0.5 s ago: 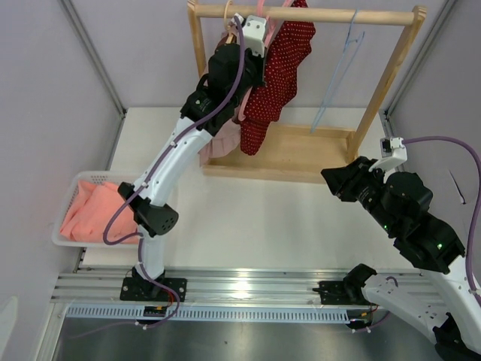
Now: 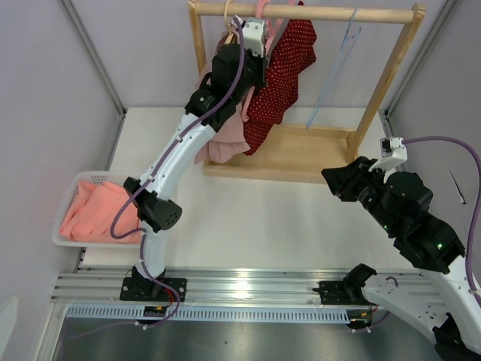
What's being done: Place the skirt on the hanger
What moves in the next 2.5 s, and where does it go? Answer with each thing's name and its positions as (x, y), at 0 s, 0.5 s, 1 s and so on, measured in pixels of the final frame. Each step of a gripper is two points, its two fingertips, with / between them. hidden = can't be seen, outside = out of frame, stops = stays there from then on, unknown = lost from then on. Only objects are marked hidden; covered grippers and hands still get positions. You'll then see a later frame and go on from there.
red polka-dot skirt: (277, 77) (273, 76) (274, 93) (256, 107) (259, 103) (257, 108)
pink plastic hanger: (265, 45) (262, 47) (263, 55) (258, 59) stops
robot's left gripper: (265, 61)/(265, 61) (264, 62)/(264, 62) (264, 60)/(271, 61) (249, 28)/(263, 30) (213, 61)/(228, 64) (187, 157)/(198, 162)
robot's right gripper: (323, 169)/(328, 170) (323, 170)/(327, 171) (323, 172)/(327, 173) (323, 172)/(328, 172) (318, 172)/(326, 173) (313, 178)/(325, 180)

